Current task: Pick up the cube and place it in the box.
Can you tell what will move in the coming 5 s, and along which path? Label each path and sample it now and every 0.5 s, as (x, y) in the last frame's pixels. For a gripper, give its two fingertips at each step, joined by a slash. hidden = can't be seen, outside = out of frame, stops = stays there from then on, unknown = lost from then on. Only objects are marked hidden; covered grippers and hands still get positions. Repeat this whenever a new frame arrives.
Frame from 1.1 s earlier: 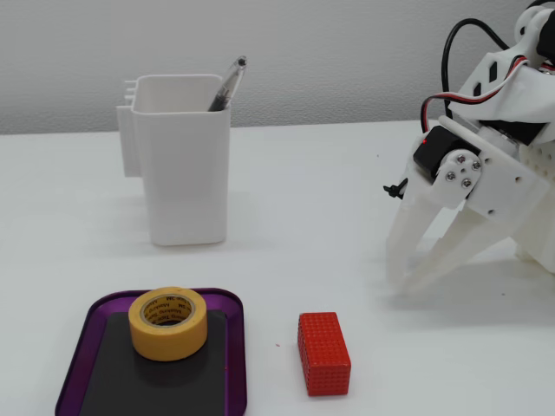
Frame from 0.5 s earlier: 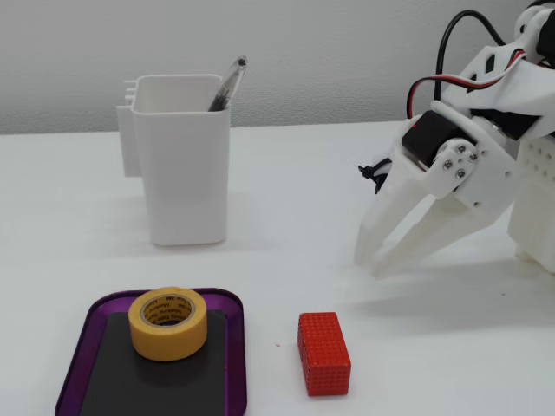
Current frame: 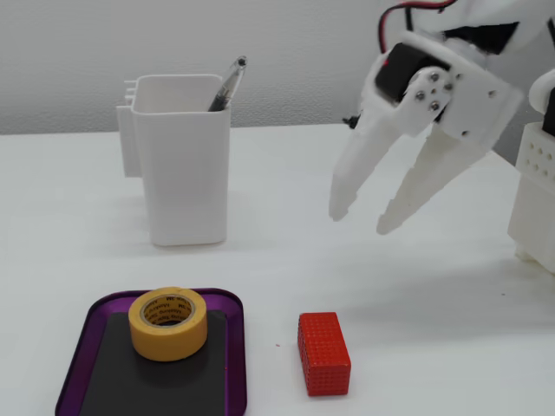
red block: (323, 354) (323, 354) (318, 355) (263, 306) (207, 257) (162, 326) (148, 353) (146, 367) (144, 381) stops
gripper: (381, 192)/(363, 187) (354, 263)/(322, 271) (337, 291)/(305, 298) (352, 306)/(341, 309) (231, 236)/(216, 234) (189, 312)/(174, 311) (187, 308)/(173, 306) (197, 312)/(175, 311) (171, 191)/(144, 185) (231, 46)/(204, 31) (359, 90)/(340, 79)

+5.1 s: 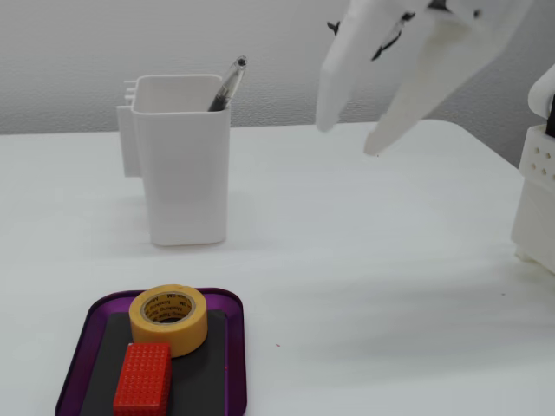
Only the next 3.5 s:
gripper: (370, 120)/(352, 111) (388, 221)/(376, 213) (408, 250)/(396, 244) (412, 249)/(411, 248) stops

